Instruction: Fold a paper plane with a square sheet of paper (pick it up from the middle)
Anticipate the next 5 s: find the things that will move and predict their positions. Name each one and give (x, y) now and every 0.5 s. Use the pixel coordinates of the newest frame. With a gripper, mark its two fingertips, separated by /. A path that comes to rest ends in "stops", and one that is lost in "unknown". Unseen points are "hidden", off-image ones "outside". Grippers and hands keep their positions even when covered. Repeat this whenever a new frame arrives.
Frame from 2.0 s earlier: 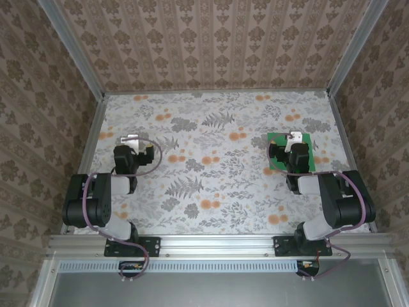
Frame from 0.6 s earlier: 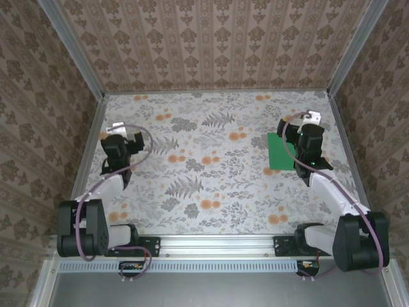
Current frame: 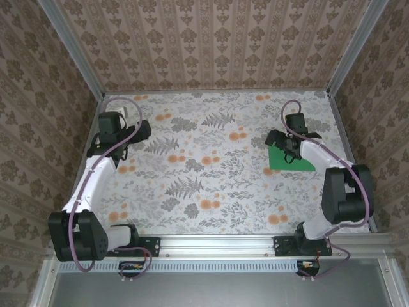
green paper sheet: (291, 152) (291, 152) (275, 161) (255, 172) (255, 172) (249, 180) stops
robot's left gripper: (124, 129)/(146, 123) (131, 132)/(152, 126) (137, 135)/(156, 129) (158, 143)/(176, 136) (171, 156)/(189, 149) (171, 156)/(189, 149) (170, 158)/(188, 151) (170, 159)/(188, 151) (170, 160)/(188, 152) stops
robot's right gripper: (271, 140)/(290, 149) (264, 145)/(283, 154) (254, 156)/(272, 166) (230, 168)/(250, 175) (250, 163)/(271, 170) (243, 179)/(264, 187) (238, 175)/(260, 175) (236, 180)/(257, 177) stops

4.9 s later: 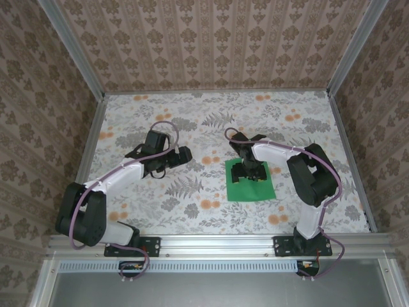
green paper sheet: (250, 180) (252, 180) (252, 181) (250, 181) (232, 175) (229, 177) (228, 178) (231, 179) stops
robot's left gripper: (172, 161)/(190, 154) (173, 161)/(190, 154) (176, 163)/(194, 156) (180, 165)/(196, 157) (198, 172)/(208, 166) (205, 172)/(213, 166) (209, 174)/(218, 169) (216, 173)/(223, 169) (217, 171)/(223, 168) (215, 169)/(222, 166) (220, 169)/(225, 167)
robot's right gripper: (238, 181)/(256, 180) (239, 181)/(258, 180) (241, 185)/(263, 185) (241, 186)/(258, 186) (229, 180)/(235, 181) (220, 177)/(225, 180) (226, 182)/(239, 185) (233, 183)/(244, 186) (234, 185)/(245, 187) stops

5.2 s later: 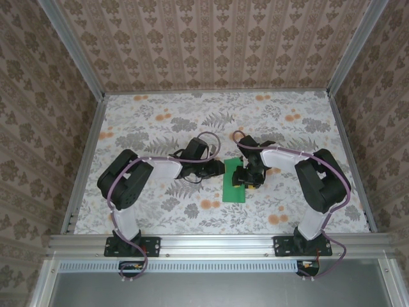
robot's left gripper: (223, 172)/(227, 170) (226, 171)/(230, 170) (227, 172)/(230, 171) (229, 174)/(232, 173) (228, 176)/(230, 176) stops
robot's right gripper: (235, 187)/(246, 188) (236, 187)/(246, 189) (236, 188)/(246, 189) (236, 188)/(246, 189) (235, 186)/(245, 187) (240, 175)/(247, 177) (233, 176)/(234, 176) (238, 180)/(239, 180) (248, 176)/(248, 176) (237, 173)/(237, 173) (249, 172)/(249, 172)

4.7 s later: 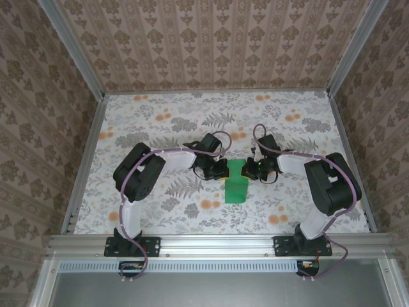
robot's right gripper: (242, 174)/(242, 174) (248, 168)/(248, 168) (242, 167)/(242, 167) (251, 159)/(251, 159) (244, 187)/(244, 187) (247, 194)/(247, 194) (245, 197)/(245, 197) (253, 207)/(253, 207) (244, 197)/(244, 197) (248, 204)/(248, 204) (256, 210)/(256, 210)

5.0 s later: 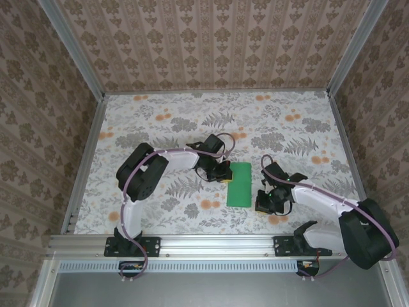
green paper sheet: (240, 185) (223, 174) (216, 169) (220, 169) (226, 170) stops
robot's left gripper: (233, 181)/(233, 181) (218, 169)/(218, 169) (210, 162)/(210, 162) (210, 163)/(210, 163) (225, 176)/(226, 176) (223, 180)/(223, 180) (223, 181)/(223, 181) (231, 177)/(231, 177) stops
robot's right gripper: (256, 210)/(256, 210) (244, 182)/(249, 184) (224, 157)/(225, 157) (224, 157)/(225, 158) (238, 164)/(238, 165) (228, 168)/(229, 169) (233, 174)/(233, 174) (232, 174)/(232, 174) (231, 174)/(231, 174) (233, 173)/(233, 173) (244, 163)/(244, 163)

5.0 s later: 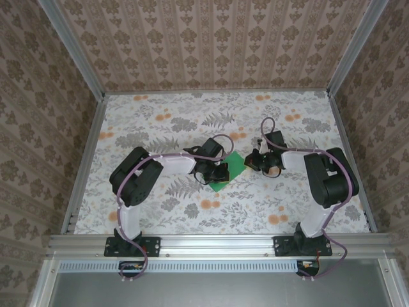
green paper sheet: (227, 171) (227, 171) (227, 171) (226, 170) (227, 171) (229, 173) (234, 175) stops
robot's left gripper: (230, 180)/(230, 180) (229, 180)/(229, 180) (230, 180)/(230, 180) (228, 180)/(228, 180) (223, 174)/(223, 174) (229, 177)/(229, 177) (231, 180)/(231, 180) (230, 181)/(230, 181) (227, 179)/(227, 179) (213, 175)/(213, 175) (203, 170)/(203, 170)
robot's right gripper: (244, 163)/(244, 163) (234, 171)/(234, 171) (243, 166)/(243, 166) (253, 154)/(253, 154) (237, 167)/(238, 168) (240, 176)/(240, 176) (242, 178)/(242, 179) (243, 181)/(243, 181) (245, 182)/(246, 182) (246, 182)/(246, 182) (245, 174)/(246, 174)

